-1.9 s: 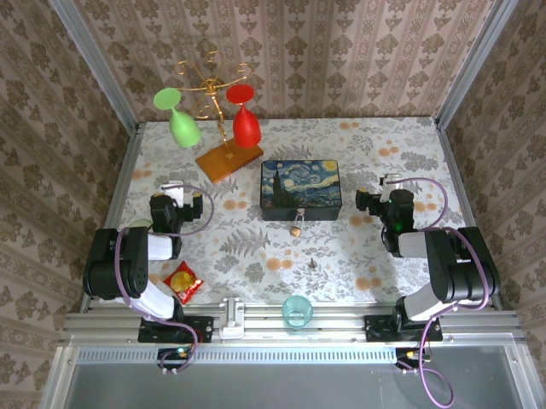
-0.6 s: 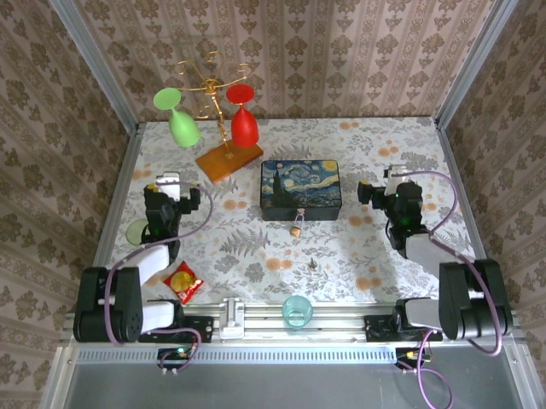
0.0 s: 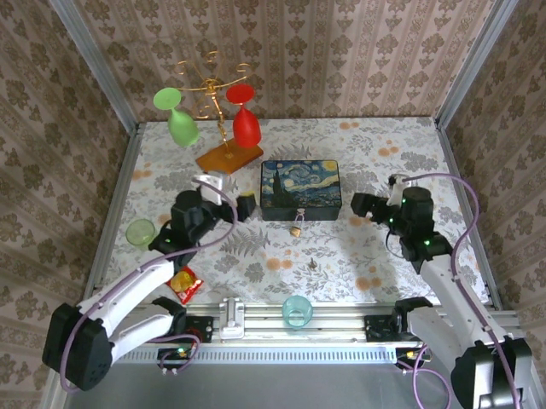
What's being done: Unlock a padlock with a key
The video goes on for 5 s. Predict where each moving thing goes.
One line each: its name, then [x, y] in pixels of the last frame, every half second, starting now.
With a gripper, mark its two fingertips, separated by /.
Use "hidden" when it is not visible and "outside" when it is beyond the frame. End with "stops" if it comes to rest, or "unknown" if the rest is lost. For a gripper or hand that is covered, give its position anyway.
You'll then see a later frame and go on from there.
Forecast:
small metal key: [312, 264] hidden hidden hidden hidden hidden hidden [317, 237] [320, 234] [323, 231] [323, 231]
robot's left gripper: [223, 181]/[251, 187] [265, 221]/[289, 226] [264, 219]/[288, 223] [262, 221]/[287, 225] [264, 221]/[288, 224] [262, 223]/[286, 227] [265, 221]/[287, 224] [284, 215]/[301, 216] [307, 218]/[319, 214] [315, 219]/[320, 217] [320, 216]/[322, 216]
robot's right gripper: [357, 194]/[382, 199] [317, 252]/[334, 251] [305, 258]/[317, 256] [312, 266]/[323, 263] [316, 267]/[327, 266] [320, 265]/[325, 265] [321, 261]/[321, 261] [321, 238]/[321, 238] [323, 230]/[323, 230] stops

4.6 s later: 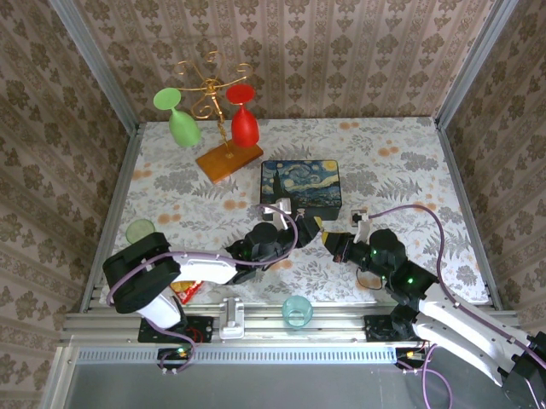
small metal key: [323, 231] [323, 231] hidden hidden hidden [311, 206] [311, 206] [311, 206] [313, 210] [326, 224] [330, 229]
robot's left gripper: [316, 218]/[321, 216] [321, 216]/[322, 216] [311, 199]/[311, 199] [310, 193]/[310, 193] [309, 194]/[309, 194] [307, 193]/[307, 193] [307, 194]/[307, 194] [308, 194]/[308, 194] [298, 197]/[307, 198] [275, 194]/[297, 199] [289, 218]/[307, 223]
robot's right gripper: [324, 232]/[325, 232] [325, 233]/[325, 233] [329, 213]/[344, 210] [320, 204]/[322, 200] [313, 203]/[312, 202] [315, 203]/[315, 203] [315, 204]/[315, 204] [314, 204]/[314, 204] [316, 207]/[316, 207] [329, 222]/[329, 222] [336, 226]/[336, 226]

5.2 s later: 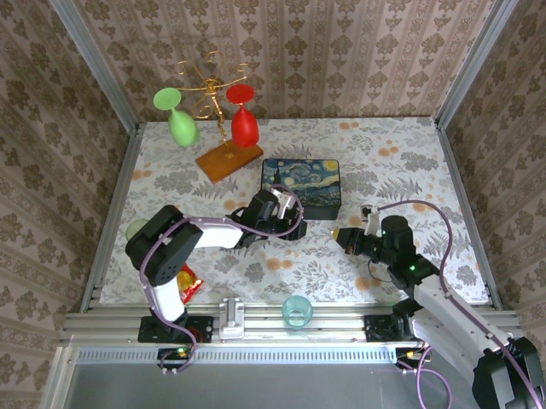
small metal key: [331, 230] [332, 234] [331, 237] [326, 237] [321, 238] [321, 239] [321, 239] [322, 241] [322, 241] [320, 239] [314, 236]
robot's left gripper: [292, 219]/[308, 223] [301, 219]/[308, 221] [302, 221]/[305, 222] [304, 222]/[305, 222] [307, 219]/[307, 219] [303, 219]/[303, 219] [300, 220]/[306, 220] [302, 223]/[312, 223] [304, 224]/[310, 224] [305, 225]/[308, 225] [302, 221]/[304, 220]
robot's right gripper: [336, 230]/[336, 230] [336, 233]/[336, 233] [335, 236]/[336, 236] [331, 238]/[331, 238] [321, 237]/[321, 237] [321, 238]/[322, 238] [324, 240]/[325, 240] [326, 243]/[326, 243] [327, 244]/[327, 244] [325, 240]/[325, 241] [317, 237]/[317, 237]

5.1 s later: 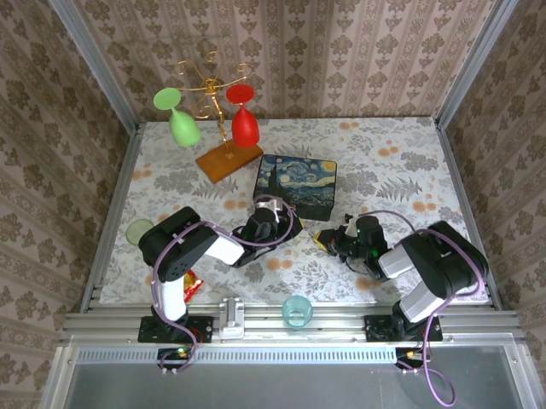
small metal key: [312, 235] [308, 228] [309, 225] [310, 223] [312, 222] [312, 221] [313, 222] [315, 220] [315, 220] [315, 223] hidden
brass padlock: [298, 220] [298, 218] [299, 214] [300, 213] [302, 213] [303, 213] [303, 216] [306, 213] [308, 213] [307, 216] [309, 221]
robot's left gripper: [302, 220]/[304, 219] [302, 218]/[304, 217] [304, 214]/[305, 213] [306, 212]/[306, 211] [308, 213]/[309, 212] [308, 212]/[309, 211] [308, 217]/[309, 216] [313, 213]/[314, 212] [313, 214]/[314, 212] [313, 217]/[314, 216] [316, 222]/[317, 221]
robot's right gripper: [315, 236]/[315, 236] [311, 229]/[311, 230] [311, 225]/[311, 225] [313, 222]/[313, 223] [315, 222]/[315, 222] [315, 220]/[315, 221] [316, 222]/[316, 223] [317, 218]/[317, 218] [317, 218]/[317, 218] [317, 221]/[318, 224] [320, 222]/[322, 229]

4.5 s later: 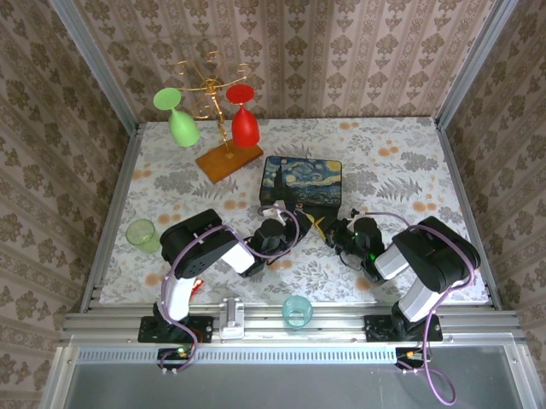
small metal key: [315, 223] hidden hidden [314, 235] stops
robot's left gripper: [313, 217]/[314, 216] [316, 222]/[317, 221] [315, 227]/[316, 226] stops
robot's right gripper: [317, 221]/[318, 224] [320, 222]/[323, 229] [330, 218]/[334, 225] [321, 229]/[325, 230] [315, 242]/[315, 242] [316, 240]/[320, 240] [314, 236]/[320, 237] [312, 233]/[317, 233] [310, 233]/[315, 234] [312, 233]/[315, 233] [315, 234]/[317, 234]

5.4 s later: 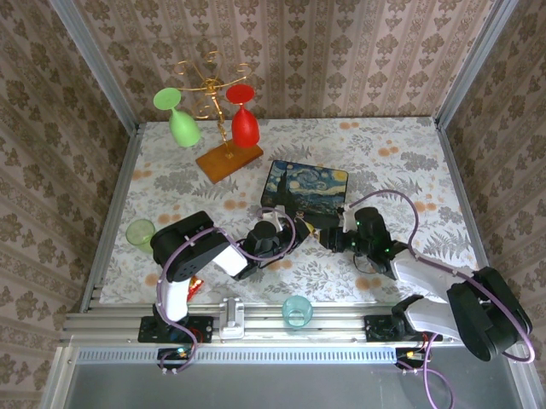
small metal key: [316, 235] [313, 236] hidden [313, 238] [314, 243] [312, 245] [309, 244] [304, 240] [303, 240] [296, 241] [296, 241]
brass padlock: [308, 226] [307, 227] hidden [307, 229] [308, 233] [307, 234] [305, 233] [301, 229] stops
robot's left gripper: [312, 226]/[313, 225] [311, 226]/[312, 225] [311, 227]/[312, 226] [313, 227]/[314, 226] [301, 229]/[304, 227] [299, 231]/[300, 230] [297, 227]/[300, 227] [295, 226]/[298, 226] [295, 226]/[298, 226] [285, 226]/[291, 225] [275, 217]/[281, 217]
robot's right gripper: [319, 233]/[325, 232] [312, 239]/[321, 235] [311, 237]/[315, 234] [313, 239]/[316, 238] [311, 247]/[313, 246] [310, 246]/[312, 246] [307, 240]/[310, 240] [303, 236]/[308, 236] [311, 233]/[319, 235] [313, 236]/[324, 237] [300, 223]/[311, 224]

